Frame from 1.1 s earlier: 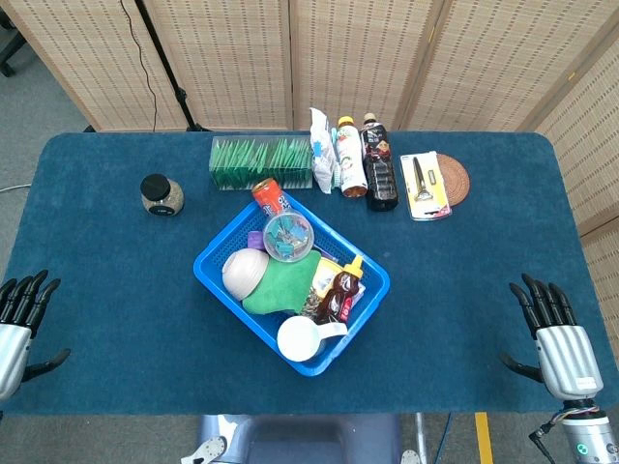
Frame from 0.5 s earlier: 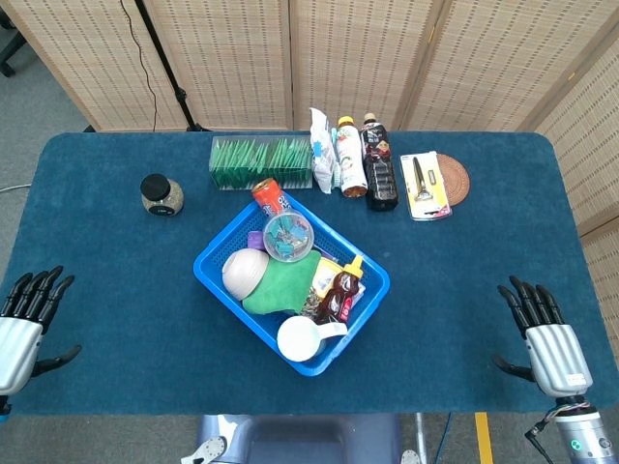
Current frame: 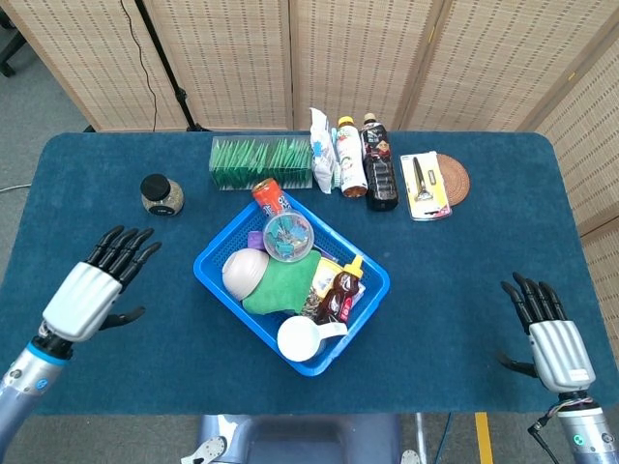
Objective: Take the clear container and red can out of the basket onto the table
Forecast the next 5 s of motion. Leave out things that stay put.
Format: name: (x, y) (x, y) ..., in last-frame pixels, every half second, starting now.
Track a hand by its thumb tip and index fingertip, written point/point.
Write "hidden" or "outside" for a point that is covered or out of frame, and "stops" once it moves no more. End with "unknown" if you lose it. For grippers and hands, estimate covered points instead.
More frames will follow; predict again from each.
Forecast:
clear container of clips: (288, 238) (288, 238) (288, 238) (288, 238) (289, 237) (284, 230) (248, 213) (158, 218) (164, 244) (174, 240) (176, 240)
left robot hand: (145, 309)/(161, 244) (215, 281)/(251, 225) (268, 258)/(312, 214) (275, 256)/(317, 212) (279, 254)/(318, 208) (272, 248)/(305, 205) (235, 239)/(261, 183) (150, 248)/(161, 187) (159, 269)/(165, 213) (174, 257)/(181, 202) (199, 230)/(227, 180)
right robot hand: (498, 354)/(502, 282) (506, 349)/(516, 276) (513, 344)/(528, 271) (516, 341)/(534, 269) (515, 342)/(532, 270) (514, 344)/(530, 271) (510, 348)/(525, 274) (504, 351)/(517, 276) (504, 353)/(515, 278) (504, 351)/(516, 277) (509, 350)/(522, 275)

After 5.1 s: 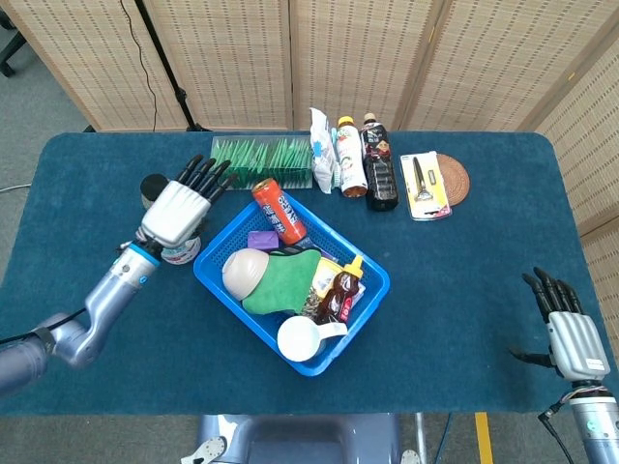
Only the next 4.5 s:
red soda can: (280, 212) (280, 212) (280, 212) (280, 213) (281, 210) (214, 209) (165, 264) (169, 294) (182, 295) (186, 291)
left robot hand: (204, 224)/(238, 175) (256, 218)/(284, 183) (268, 218)/(297, 181) (267, 217)/(287, 190) (261, 214)/(286, 184) (186, 217)/(207, 181) (144, 268)/(160, 237) (149, 297)/(166, 268) (139, 300)/(151, 262) (111, 302)/(116, 249)
right robot hand: (510, 350)/(523, 275) (519, 341)/(539, 268) (524, 337)/(545, 265) (523, 337)/(545, 265) (519, 339)/(541, 267) (510, 348)/(526, 274) (500, 355)/(511, 280) (498, 358)/(507, 282) (500, 356)/(509, 281) (505, 353)/(513, 278)

